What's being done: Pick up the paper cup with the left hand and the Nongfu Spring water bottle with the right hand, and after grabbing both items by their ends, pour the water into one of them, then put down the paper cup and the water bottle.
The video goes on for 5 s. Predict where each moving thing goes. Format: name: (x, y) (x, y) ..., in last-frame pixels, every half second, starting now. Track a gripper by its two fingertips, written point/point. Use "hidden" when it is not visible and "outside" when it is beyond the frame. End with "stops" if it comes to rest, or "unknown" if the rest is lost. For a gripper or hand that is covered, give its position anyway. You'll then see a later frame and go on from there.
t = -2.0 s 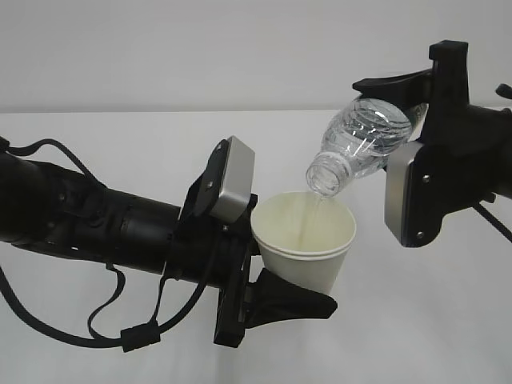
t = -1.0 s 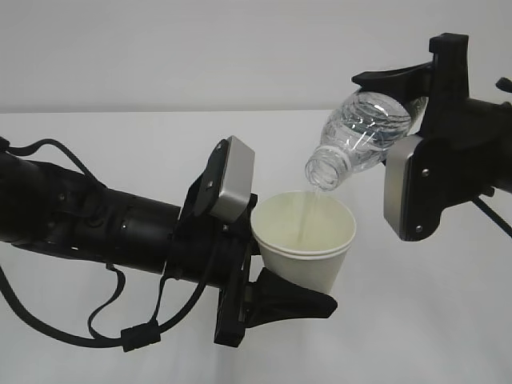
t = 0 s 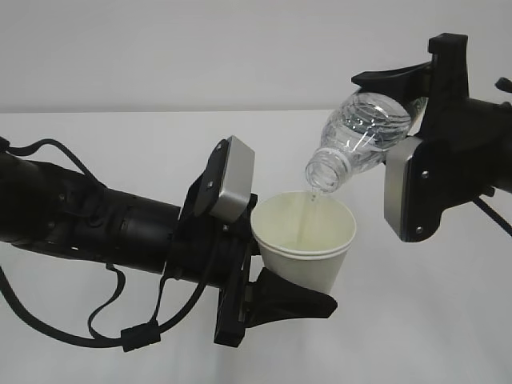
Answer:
clear water bottle with green label: (369, 130) (369, 130) (369, 130) (369, 130) (368, 129) (368, 128) (367, 128) (368, 127) (369, 124) (368, 122) (367, 120)
robot's right gripper: (359, 126)/(359, 82) (359, 126)/(359, 81) (358, 125)/(359, 80) (358, 124)/(359, 80) (358, 122)/(358, 77) (357, 121)/(358, 77) (357, 121)/(358, 77) (358, 120)/(358, 76) (359, 118)/(360, 73) (359, 117)/(360, 73) (359, 113)/(360, 68)

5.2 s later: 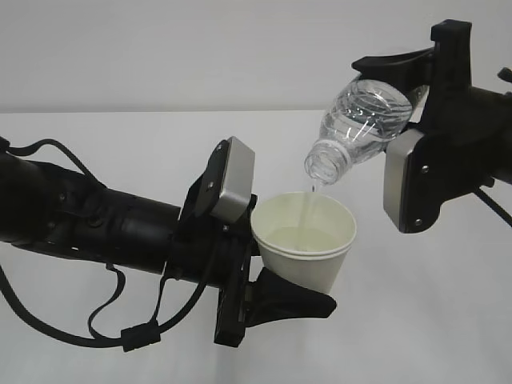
clear water bottle with green label: (367, 119) (366, 115) (366, 114) (366, 114) (366, 114) (366, 115) (367, 115) (368, 113) (369, 109) (370, 102) (373, 91)
robot's left gripper: (327, 259)/(332, 301) (327, 259)/(332, 301) (327, 259)/(332, 301) (327, 259)/(332, 301) (327, 259)/(332, 301) (327, 259)/(332, 301) (327, 259)/(332, 301) (327, 259)/(332, 301) (327, 254)/(333, 295) (327, 250)/(334, 290) (327, 249)/(334, 290)
robot's right gripper: (359, 112)/(360, 67) (359, 108)/(360, 63) (359, 108)/(360, 63) (359, 108)/(360, 63) (359, 108)/(360, 63) (360, 108)/(360, 63) (360, 108)/(360, 63) (360, 107)/(362, 62) (359, 108)/(364, 61) (356, 108)/(366, 60) (354, 108)/(369, 59)

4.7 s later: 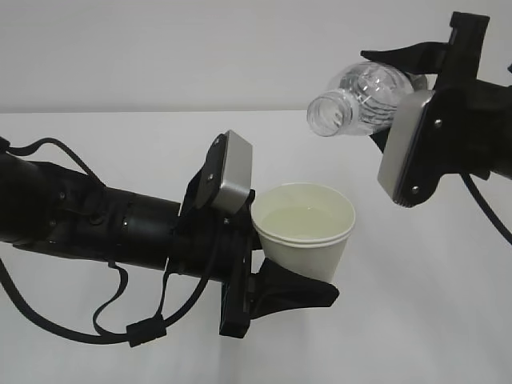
white paper cup: (303, 235) (303, 235) (302, 230) (293, 195) (256, 150) (206, 117) (172, 106) (143, 106) (98, 103) (79, 126) (70, 145)
clear water bottle with green label: (370, 98) (375, 86) (388, 70) (398, 62) (404, 66) (411, 70) (425, 64) (441, 60) (452, 59) stops
robot's left gripper: (327, 249)/(334, 290) (327, 249)/(334, 290) (325, 246)/(333, 285) (313, 207)/(329, 238) (279, 166)/(299, 186) (222, 135)/(244, 147) (190, 123)/(211, 134) (157, 122)/(179, 133) (108, 114)/(132, 123) (86, 142)/(110, 148) (77, 157)/(102, 161)
robot's right gripper: (355, 109)/(367, 60) (354, 106)/(373, 58) (358, 98)/(385, 54) (368, 89)/(399, 49) (371, 96)/(403, 57) (378, 101)/(412, 64) (390, 95)/(426, 62) (405, 88)/(445, 62) (416, 86)/(458, 64) stops

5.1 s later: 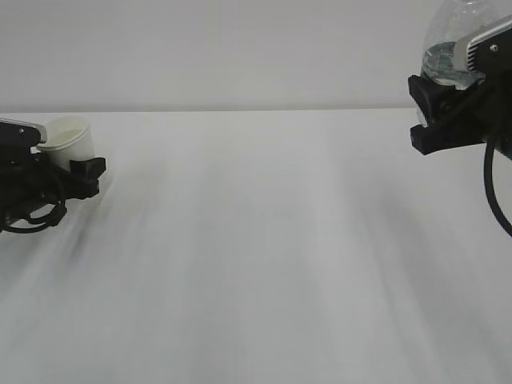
white paper cup: (69, 147) (64, 157) (61, 168) (60, 172) stops
clear water bottle with green label: (454, 60) (452, 63) (451, 67) (450, 68) (450, 69) (450, 69) (460, 71) (474, 73) (463, 90) (438, 115) (427, 132)
robot's left gripper: (75, 157)/(100, 161) (59, 159)/(85, 161) (63, 179)/(89, 180) (63, 178)/(90, 180) (56, 178)/(92, 180) (42, 197)/(79, 198) (26, 193)/(65, 196) (52, 166)/(92, 172) (89, 167)/(128, 177) (86, 167)/(125, 175) (84, 167)/(124, 175)
robot's right gripper: (417, 85)/(459, 64) (416, 86)/(459, 65) (414, 93)/(455, 73) (413, 95)/(455, 75) (413, 95)/(455, 76) (413, 95)/(455, 76) (413, 95)/(455, 76) (428, 93)/(471, 81) (436, 96)/(479, 88) (408, 138)/(446, 127) (392, 155)/(428, 147)

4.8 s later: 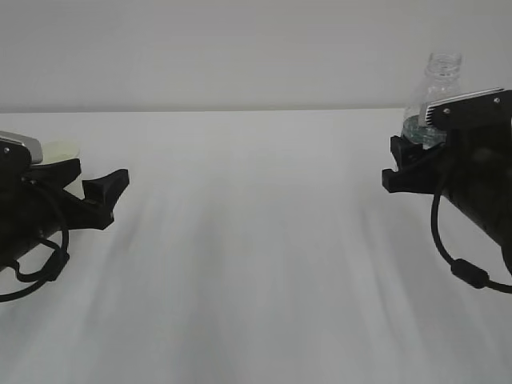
clear water bottle with green label: (428, 126) (427, 140) (432, 150) (446, 148) (441, 147) (423, 150) (412, 151) (404, 152) stops
robot's right gripper: (396, 146)/(433, 137) (391, 161)/(427, 155) (399, 168)/(435, 165) (416, 161)/(446, 158) (416, 157)/(443, 154) (394, 164)/(419, 160) (385, 163)/(409, 158) (373, 166)/(404, 157) (375, 166)/(409, 157) (381, 176)/(417, 168) (396, 186)/(435, 178)

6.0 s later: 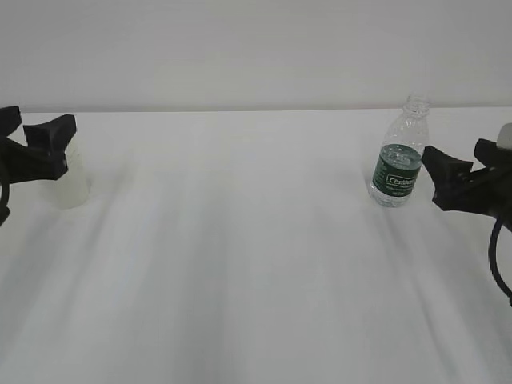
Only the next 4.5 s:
robot's left gripper: (26, 113)/(71, 120) (6, 88)/(52, 95) outside/(27, 72) outside outside outside outside outside outside outside
robot's right gripper: (427, 156)/(472, 149) (445, 140)/(493, 132) (470, 120)/outside (501, 106)/outside outside outside outside outside outside outside

